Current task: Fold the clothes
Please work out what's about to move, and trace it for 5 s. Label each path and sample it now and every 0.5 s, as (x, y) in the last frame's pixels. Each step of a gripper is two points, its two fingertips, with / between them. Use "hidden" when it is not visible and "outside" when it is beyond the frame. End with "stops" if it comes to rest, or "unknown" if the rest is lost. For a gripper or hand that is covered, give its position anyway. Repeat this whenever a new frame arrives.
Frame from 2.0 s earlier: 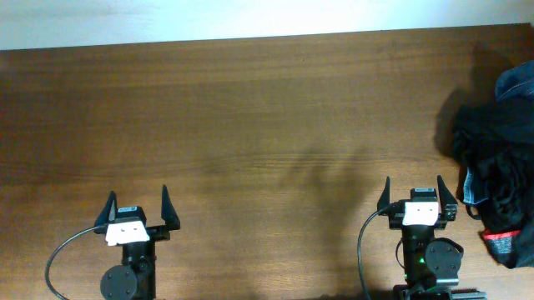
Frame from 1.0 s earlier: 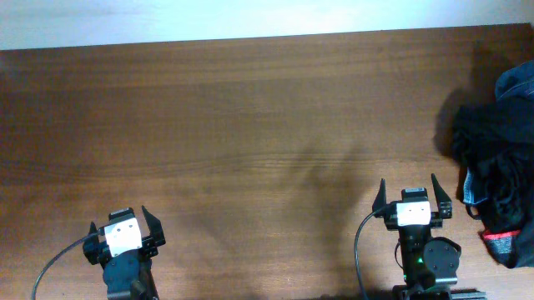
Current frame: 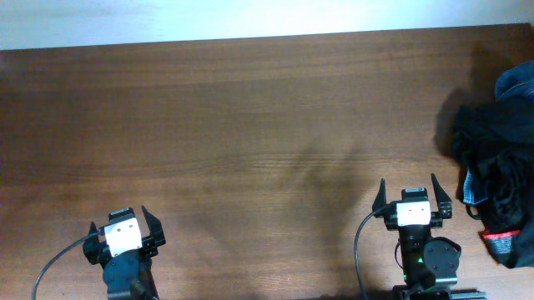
robot's right gripper: (384, 180)/(430, 175) (384, 180)/(430, 175) (384, 180)/(430, 175) (384, 180)/(430, 175) (383, 180)/(430, 175) (383, 179)/(431, 173) (370, 182)/(416, 171) (386, 169)/(440, 159) (386, 152)/(439, 139) (419, 156)/(476, 160) (468, 142)/(524, 163)

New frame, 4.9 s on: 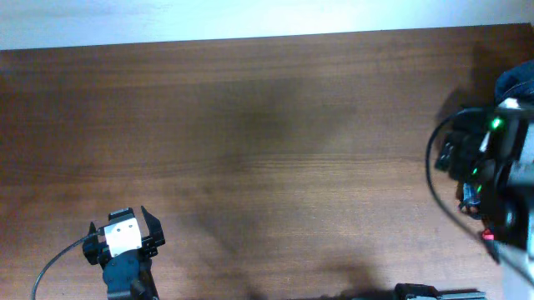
robot's right gripper: (456, 141)/(515, 159) (510, 151)/outside outside outside outside outside outside outside outside outside outside

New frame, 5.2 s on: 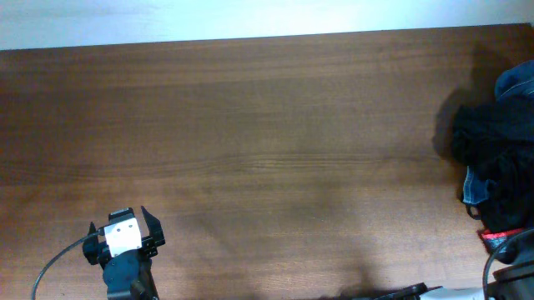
black shorts with red and grey waistband: (517, 242) (517, 242) (517, 240) (517, 238) (517, 200) (500, 125) (431, 96) (338, 102) (290, 120) (294, 137) (296, 139)
robot's left gripper: (95, 225)/(141, 209) (95, 225)/(141, 209) (95, 225)/(141, 209) (95, 225)/(141, 209) (95, 225)/(141, 209) (95, 225)/(141, 209) (95, 225)/(141, 209) (95, 225)/(141, 209) (95, 225)/(141, 209) (91, 222)/(138, 205) (143, 189)/(189, 196)
robot's right gripper: outside outside outside outside outside outside (456, 9)/(456, 9) (346, 29)/(347, 29) (300, 75)/(300, 75) (318, 96)/(318, 96) (325, 98)/(325, 98)

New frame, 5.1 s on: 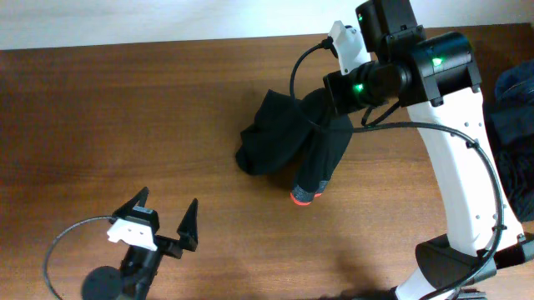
black shorts with red and grey waistband: (296, 139) (292, 124) (288, 112) (288, 106) (286, 107) (275, 116) (253, 125) (242, 106) (230, 93) (217, 89) (209, 84)
robot's left gripper: (147, 188)/(192, 197) (184, 168)/(217, 175) (242, 167)/(270, 176) (268, 154)/(306, 169) (284, 160)/(285, 160) (262, 126)/(263, 126) (237, 87)/(238, 87) (224, 41)/(226, 41) (174, 20)/(176, 19) (165, 4)/(166, 4) outside
robot's right gripper: (323, 97)/(323, 97) (304, 76)/(305, 76) (297, 62)/(297, 62) (289, 58)/(289, 58) (286, 60)/(286, 60) (270, 53)/(308, 41) (327, 86)/(365, 83) (331, 113)/(364, 109) (279, 122)/(305, 111) (230, 130)/(262, 124) (222, 123)/(251, 123)

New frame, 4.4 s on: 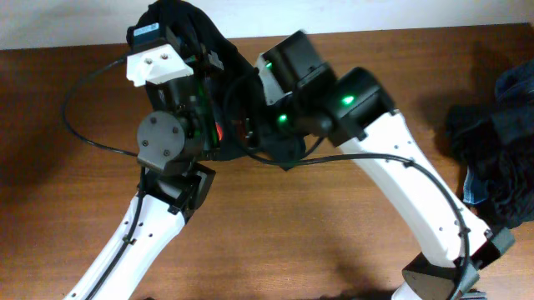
black shorts with red and grey waistband: (219, 90) (210, 85) (202, 80) (196, 74) (197, 71) (199, 71) (203, 70) (205, 66) (207, 62) (225, 75) (255, 75)
robot's left gripper: (163, 7)/(165, 6) (166, 0)/outside outside outside outside outside outside outside outside outside outside
robot's right gripper: (237, 130)/(269, 122) (223, 123)/(251, 123) (206, 132)/(235, 129) (187, 129)/(217, 124) (186, 124)/(216, 120) (174, 112)/(204, 108) (162, 110)/(192, 106) (173, 97)/(187, 96) (234, 94)/(234, 94) (290, 67)/(290, 67) (338, 45)/(339, 45)

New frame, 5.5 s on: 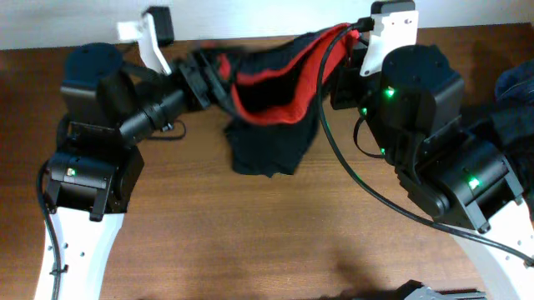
black shorts with red and grey waistband: (277, 97) (344, 123) (336, 122) (335, 122) (330, 122) (327, 122) (328, 122) (327, 121) (318, 114) (282, 97) (270, 87)
robot's left gripper: (215, 66)/(244, 55) (215, 67)/(252, 64) (247, 99)/(282, 99) (249, 85)/(282, 97) (262, 81)/(285, 95) (271, 78)/(286, 89) (276, 86)/(292, 97) (276, 86)/(289, 95) (283, 50)/(283, 50) outside outside
robot's right gripper: (348, 40)/(348, 40) (349, 41)/(350, 41) (340, 47)/(340, 47) (329, 52)/(330, 51) (325, 53)/(326, 53) (325, 53)/(325, 53) (325, 53)/(325, 53) (323, 54)/(323, 54) (322, 57)/(323, 57) (292, 82)/(345, 60) (301, 111)/(352, 91)

